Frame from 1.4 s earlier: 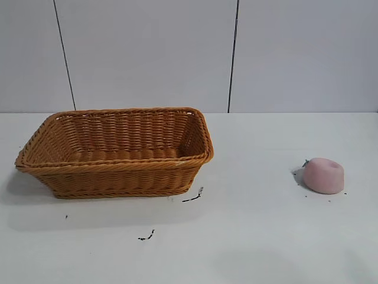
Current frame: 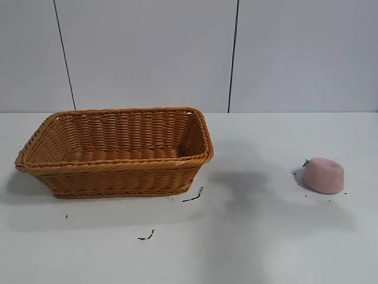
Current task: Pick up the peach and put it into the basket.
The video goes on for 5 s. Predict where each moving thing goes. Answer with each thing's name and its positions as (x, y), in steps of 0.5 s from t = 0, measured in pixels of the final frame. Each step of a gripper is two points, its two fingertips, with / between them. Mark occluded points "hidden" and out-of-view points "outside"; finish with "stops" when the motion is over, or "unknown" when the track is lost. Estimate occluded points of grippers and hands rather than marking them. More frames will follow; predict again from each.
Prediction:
pink peach: (323, 176) (323, 176) (323, 176) (324, 172) (326, 165) (308, 100) (227, 56) (157, 102) (141, 145) (141, 151) (141, 151)
black gripper: outside (307, 122)/(364, 121) (304, 136)/(360, 135) (308, 153)/(350, 148) (318, 162)/(341, 154) (303, 106)/(319, 95) (222, 63)/(238, 52) (154, 110)/(166, 98) (126, 138)/(157, 124) (169, 112)/(216, 101) (255, 76)/(302, 72)

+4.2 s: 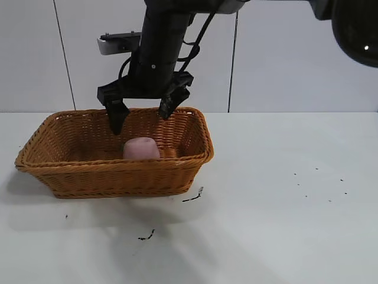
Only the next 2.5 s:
black gripper: (116, 134)/(164, 119) (203, 98)/(250, 89) (274, 67)/(322, 65) (295, 57)/(347, 58) outside outside

